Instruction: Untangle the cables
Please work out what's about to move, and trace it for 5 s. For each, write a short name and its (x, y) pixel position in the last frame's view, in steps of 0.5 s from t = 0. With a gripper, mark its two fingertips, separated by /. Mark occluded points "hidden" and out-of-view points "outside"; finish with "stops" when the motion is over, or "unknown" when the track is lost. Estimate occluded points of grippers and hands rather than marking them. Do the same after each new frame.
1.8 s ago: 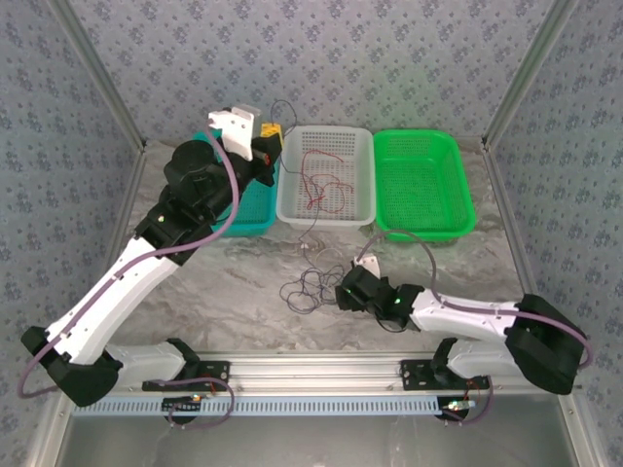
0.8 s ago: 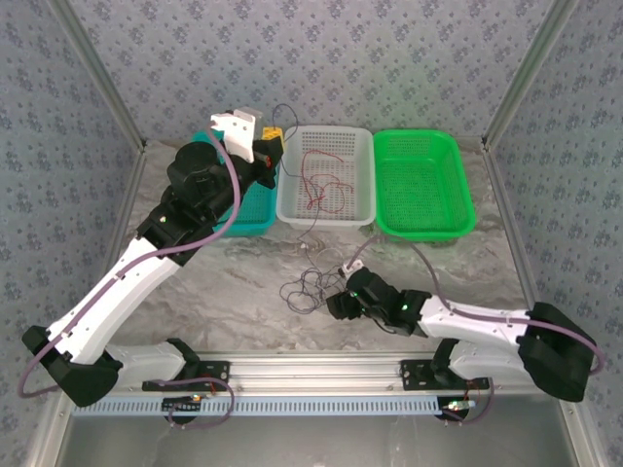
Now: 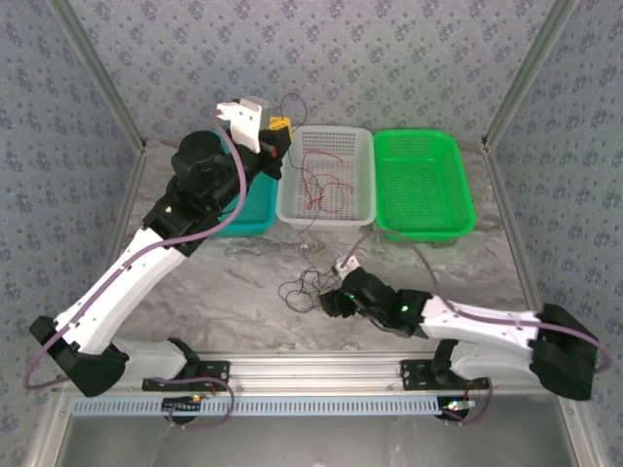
black cable: (305, 177) (311, 180) (335, 171) (366, 157) (382, 165) (391, 185) (401, 206) hidden hidden (402, 208) (402, 208)
white cable: (323, 273) (334, 281) (337, 280) (337, 277) stops
robot's left gripper: (288, 122)/(288, 122) (296, 134)/(296, 134) (299, 137)/(299, 137) (264, 143)/(290, 145) (279, 186)/(305, 189) (280, 210)/(305, 212) (279, 232)/(303, 233) (286, 255)/(308, 256) (282, 257)/(306, 261) (266, 246)/(292, 245) (260, 242)/(286, 241)
robot's right gripper: (324, 294)/(344, 283) (323, 241)/(355, 228) (317, 217)/(325, 214) (356, 171)/(357, 170) (389, 131)/(390, 131) (421, 143)/(422, 143) (416, 186)/(424, 187) (414, 187)/(442, 193) (347, 244)/(369, 239) (333, 286)/(349, 281) (329, 293)/(341, 290)

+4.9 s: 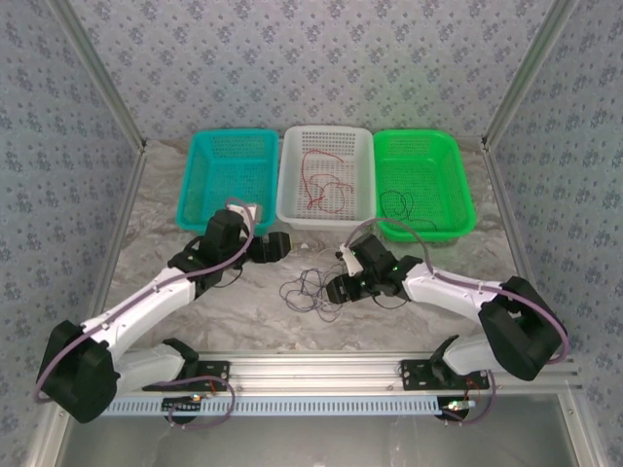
black cable: (312, 287) (313, 285) (314, 284) (314, 281) (314, 276) (314, 274) (317, 272) (321, 268) (325, 266) (329, 265) (344, 246)
black cable: (313, 295) (312, 294) (310, 292) (308, 292) (306, 291) (306, 290) (306, 290) (307, 290) (308, 289) (308, 289) (327, 294)
white cable: (335, 275) (334, 273) (334, 271) (332, 270) (329, 270) (329, 273) (329, 274) (329, 273) (330, 271) (332, 269) (348, 272)
robot's left gripper: (261, 240)/(287, 239) (258, 244)/(285, 243) (258, 243)/(285, 242) (270, 239)/(295, 239) (301, 245)/(320, 253) (320, 248)/(328, 252) (322, 242)/(323, 242) (330, 233)/(331, 233) (337, 224)/(338, 225) (328, 213)/(336, 220) (308, 228)/(329, 242)
robot's right gripper: (329, 294)/(343, 290) (330, 296)/(341, 292) (337, 293)/(338, 293) (336, 263)/(337, 263) (334, 257)/(334, 257) (334, 255)/(334, 255) (341, 253)/(342, 253) (349, 248)/(350, 248) (337, 247)/(362, 243) (347, 241)/(348, 240) (367, 197)/(368, 196)

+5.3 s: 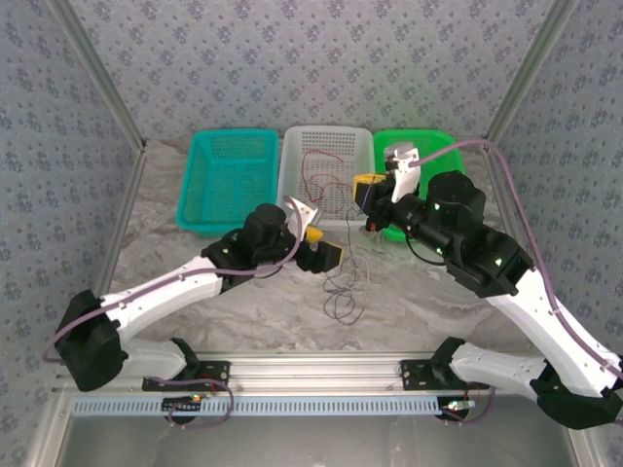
black cable: (355, 232) (361, 214) (369, 197) (402, 184) (437, 169) (441, 149) (439, 139) (435, 149) (424, 177) (417, 195) (409, 210)
black cable: (342, 298) (342, 298) (343, 297) (348, 297) (353, 297) stops
robot's left gripper: (322, 236)/(343, 250) (345, 244)/(363, 259) (354, 254)/(369, 267) (356, 263)/(370, 273) (356, 266)/(369, 275) (353, 269)/(363, 276) (348, 268)/(361, 276) (336, 268)/(350, 277) (333, 266)/(348, 275) stops
robot's right gripper: (355, 181)/(356, 180) (362, 161)/(363, 160) (380, 129)/(381, 129) (440, 100)/(442, 99) (477, 85)/(478, 85) (475, 71)/(477, 70) (470, 63)/(471, 62) (476, 67)/(477, 68) (449, 122)/(450, 123) (432, 166)/(433, 166) (416, 176)/(434, 182)

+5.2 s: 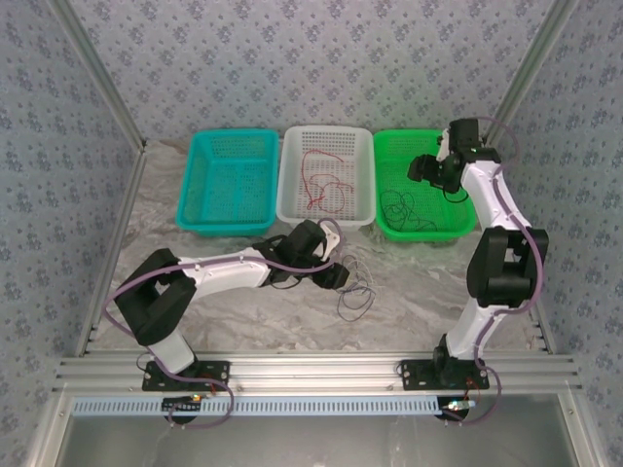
black cable: (354, 295) (354, 295) (354, 295) (354, 295) (349, 296) (342, 297) (337, 298) stops
white cable: (358, 275) (358, 275) (358, 275) (357, 275) (352, 278) (347, 274) (343, 271) (341, 271) (340, 270) (338, 269) (331, 265)
robot's left gripper: (330, 267)/(346, 276) (327, 273)/(343, 283) (324, 275)/(341, 284) (317, 273)/(335, 280) (310, 271)/(328, 278) (310, 255)/(329, 267) (321, 247)/(339, 261) (328, 240)/(344, 253) (336, 245)/(340, 249) (329, 245)/(329, 245) (313, 245)/(322, 252)
robot's right gripper: (413, 175)/(435, 182) (397, 195)/(424, 199) (368, 259)/(390, 260) (363, 268)/(379, 268) (364, 263)/(364, 263) (360, 255)/(361, 255) (349, 249)/(350, 249) (347, 251)/(348, 251) (350, 253)/(351, 253) (350, 254)/(351, 254) (335, 237)/(336, 236)

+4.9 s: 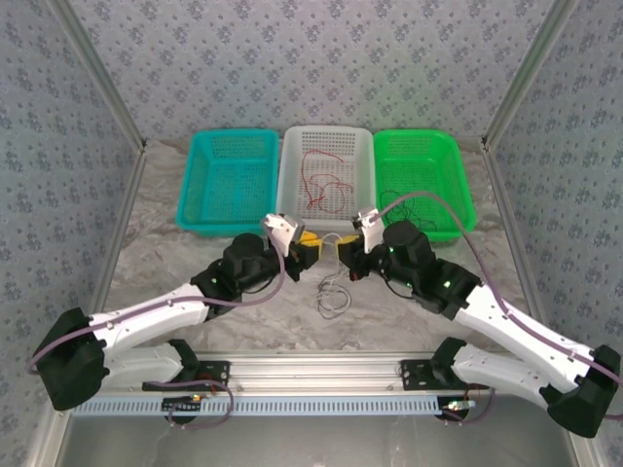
white cable: (332, 265) (329, 265) (329, 264) (330, 263) (332, 260) (335, 247) (339, 251) (333, 262) (327, 262) (322, 260) (310, 255)
robot's left gripper: (316, 238)/(321, 242) (311, 251)/(324, 262) (321, 252)/(333, 265) (329, 247)/(342, 259) (337, 248)/(349, 259) (335, 257)/(347, 267) (329, 257)/(331, 259) (319, 249)/(320, 250) (311, 243)/(312, 243) stops
robot's right gripper: (337, 244)/(338, 244) (332, 239)/(333, 239) (332, 239)/(332, 239) (330, 240)/(331, 240) (329, 239)/(329, 238) (339, 229)/(339, 228) (350, 231)/(350, 230) (354, 246)/(377, 234) (362, 260)/(387, 251) (314, 288)/(336, 275) (304, 281)/(313, 276)

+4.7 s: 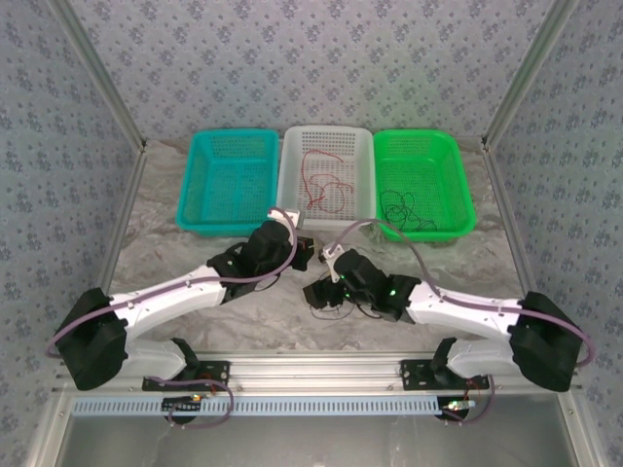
white cable: (319, 260) (303, 251) (273, 231) (246, 208) (239, 201) (243, 203) (246, 205) (248, 206) stops
robot's left gripper: (311, 241)/(312, 242) (305, 239)/(306, 239) (263, 215)/(265, 215) (233, 176)/(236, 175) (218, 184)/(235, 179) (216, 201)/(246, 190) (228, 212)/(253, 197) (220, 201)/(246, 192) (221, 201)/(248, 195) (226, 203)/(252, 197) (227, 203)/(252, 196)
robot's right gripper: (307, 288)/(328, 276) (309, 277)/(309, 277) (329, 281)/(330, 280) (329, 284)/(329, 284) (327, 284)/(328, 283) (332, 272)/(333, 272) (340, 270)/(340, 270) (327, 281)/(357, 271) (305, 232)/(324, 219) (265, 225)/(279, 209) (247, 211)/(258, 199)

